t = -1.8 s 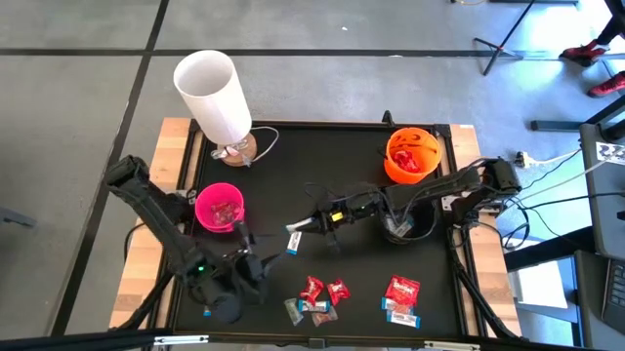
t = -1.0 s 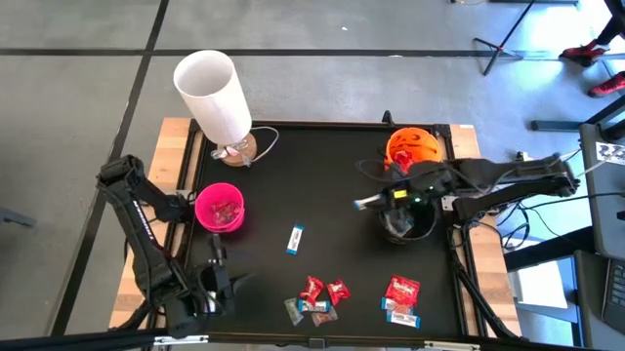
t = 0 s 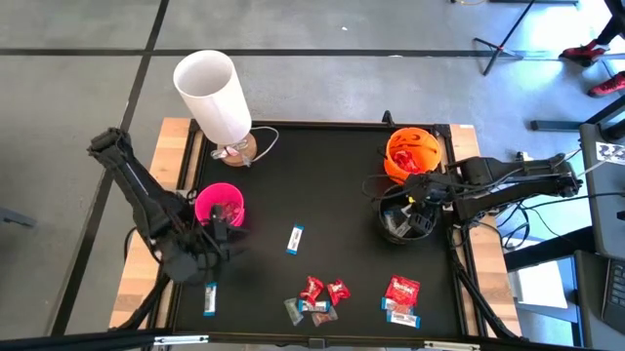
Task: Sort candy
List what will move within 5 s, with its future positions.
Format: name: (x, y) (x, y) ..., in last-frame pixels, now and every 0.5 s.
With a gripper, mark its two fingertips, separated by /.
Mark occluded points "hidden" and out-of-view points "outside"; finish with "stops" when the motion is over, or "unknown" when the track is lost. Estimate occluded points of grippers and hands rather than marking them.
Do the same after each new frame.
blue and white candy bar: (407, 210) (403, 214) (399, 218) (396, 222) stops
blue and white candy bar: (210, 299) (210, 299) (210, 299) (210, 299) (210, 299) (210, 299) (213, 296) (226, 280) (228, 277) (228, 274) (228, 271)
left gripper: (248, 232)/(245, 250) (237, 234)/(234, 250) (226, 236)/(223, 250) (222, 265)/(210, 271) (219, 287)/(203, 289) (217, 296)/(205, 296) (217, 294)/(210, 294) (230, 278)/(222, 278) (231, 275)/(225, 275) (231, 272)/(225, 272) (231, 269)/(225, 269)
right gripper: (403, 208)/(410, 214) (400, 209)/(411, 216) (397, 209)/(411, 218) (392, 211)/(407, 220) (386, 212)/(400, 222) (382, 212)/(396, 222) (381, 212)/(395, 222) (381, 211)/(395, 222) (379, 210)/(393, 221) (375, 207)/(386, 220) (371, 204)/(379, 219)

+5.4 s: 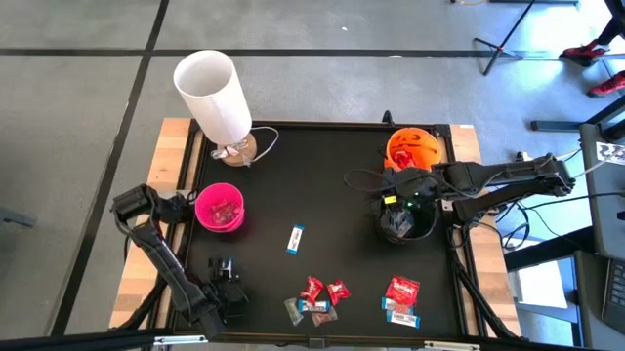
blue and white candy bar: (228, 269) (228, 269) (228, 268) (238, 269) (257, 259) (271, 246) (282, 234) (286, 234) (287, 234) (280, 233) (273, 232)
left gripper: (231, 267)/(225, 266) (232, 267)/(225, 266) (232, 268)/(224, 267) (239, 273)/(232, 271) (257, 267)/(250, 264) (272, 252)/(266, 249) (285, 238)/(279, 234) (286, 237)/(280, 234) (284, 238)/(277, 234) (273, 243)/(263, 236) (262, 248)/(249, 238)
right gripper: (368, 202)/(373, 218) (366, 202)/(368, 218) (365, 202)/(367, 217) (362, 199)/(363, 217) (336, 205)/(337, 223) (317, 215)/(321, 234) (301, 223)/(308, 242) (291, 224)/(297, 241) (286, 225)/(292, 240) (293, 225)/(298, 237) (300, 225)/(303, 233)

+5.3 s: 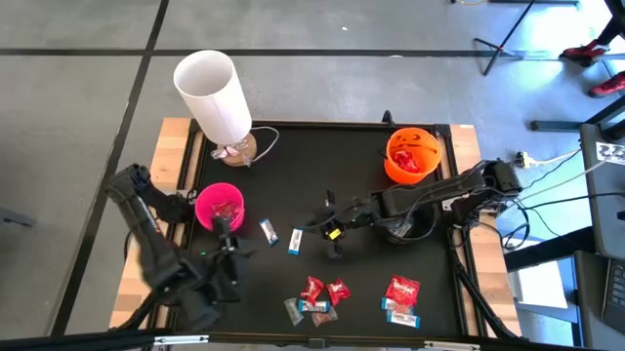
blue and white candy bar: (269, 232) hidden hidden hidden hidden hidden (292, 234) (296, 236) (299, 247) (303, 264) (303, 264)
left gripper: (256, 252)/(240, 240) (275, 237)/(258, 235) (278, 232)/(261, 236) (274, 232)/(263, 237) (273, 233)/(267, 236) (279, 234)/(273, 235) (293, 239)/(287, 235) (296, 242)/(290, 238) (294, 246)/(286, 240) (290, 253)/(280, 245) (291, 267)/(283, 256)
right gripper: (304, 225)/(307, 231) (305, 226)/(307, 232) (305, 226)/(308, 232) (305, 226)/(308, 232) (305, 226)/(308, 232) (305, 226)/(308, 233) (307, 227)/(312, 237) (296, 237)/(303, 253) (299, 233)/(305, 246) (312, 222)/(316, 229) (327, 215)/(330, 227)

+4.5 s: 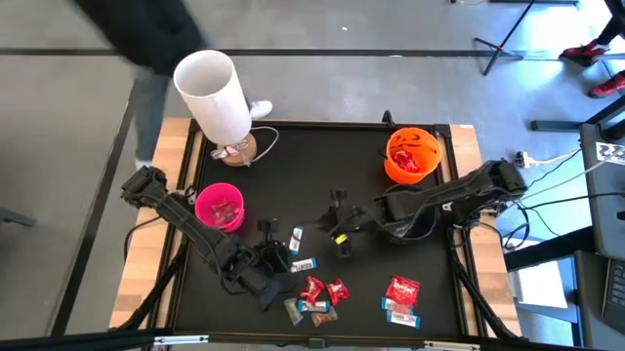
blue and white candy bar: (303, 264) (303, 264) (303, 264) (301, 262) (298, 259) (295, 255) (296, 253) (297, 253) hidden hidden hidden
left gripper: (290, 253)/(280, 245) (291, 267)/(283, 256) (293, 269)/(288, 261) (294, 267)/(290, 260) (295, 264)/(290, 257) (295, 260)/(290, 254) stops
right gripper: (312, 222)/(316, 229) (327, 215)/(330, 227) (328, 214)/(331, 226) (325, 221)/(329, 233) (321, 231)/(327, 245) (316, 242)/(324, 256) (296, 248)/(303, 263) (294, 247)/(300, 261) (295, 252)/(298, 258) stops

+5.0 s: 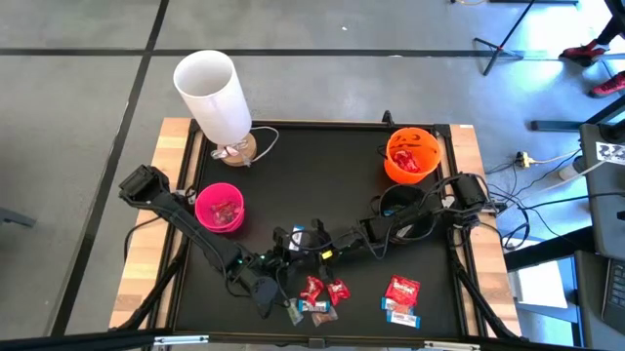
blue and white candy bar: hidden (301, 256) (302, 258) (334, 248) (395, 209) (409, 203) (400, 216) (397, 219) stops
left gripper: (297, 261)/(291, 252) (298, 263)/(289, 247) (281, 260)/(279, 246) (277, 252)/(276, 239) (277, 252)/(276, 239) (278, 251)/(277, 238) (277, 246)/(276, 232) (276, 240)/(273, 228) (280, 244)/(277, 231) (283, 240)/(278, 227) (287, 241)/(285, 227)
right gripper: (296, 253)/(298, 257) (296, 253)/(298, 257) (303, 254)/(306, 259) (334, 247)/(337, 252) (394, 208)/(397, 214) (406, 198)/(411, 207) (398, 199)/(404, 214) (390, 200)/(394, 218) (386, 203)/(388, 223) (376, 205)/(379, 226) (373, 204)/(375, 224)

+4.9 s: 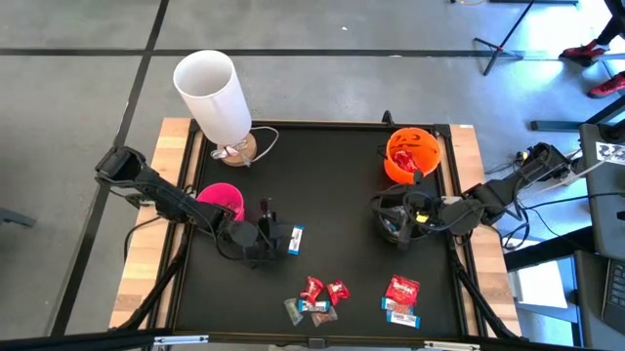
blue and white candy bar: (295, 240) (295, 240) (295, 240) (295, 240) (295, 240) (295, 240) (295, 240) (296, 240) (306, 253) (309, 258) (308, 260)
left gripper: (286, 240)/(283, 226) (291, 245)/(290, 232) (292, 265)/(291, 250) (293, 265)/(291, 249) (294, 264)/(292, 248) (295, 263)/(292, 247) (294, 258)/(291, 249) (298, 254)/(292, 249) (308, 261)/(301, 256) (310, 262)/(306, 255) (305, 262)/(304, 255)
right gripper: (374, 205)/(377, 226) (369, 202)/(368, 217) (368, 202)/(365, 217) (368, 201)/(366, 217) (369, 200)/(366, 216) (369, 199)/(366, 215) (368, 200)/(364, 217) (368, 200)/(364, 218) (361, 204)/(359, 221) (335, 216)/(331, 234) (331, 220)/(327, 242)

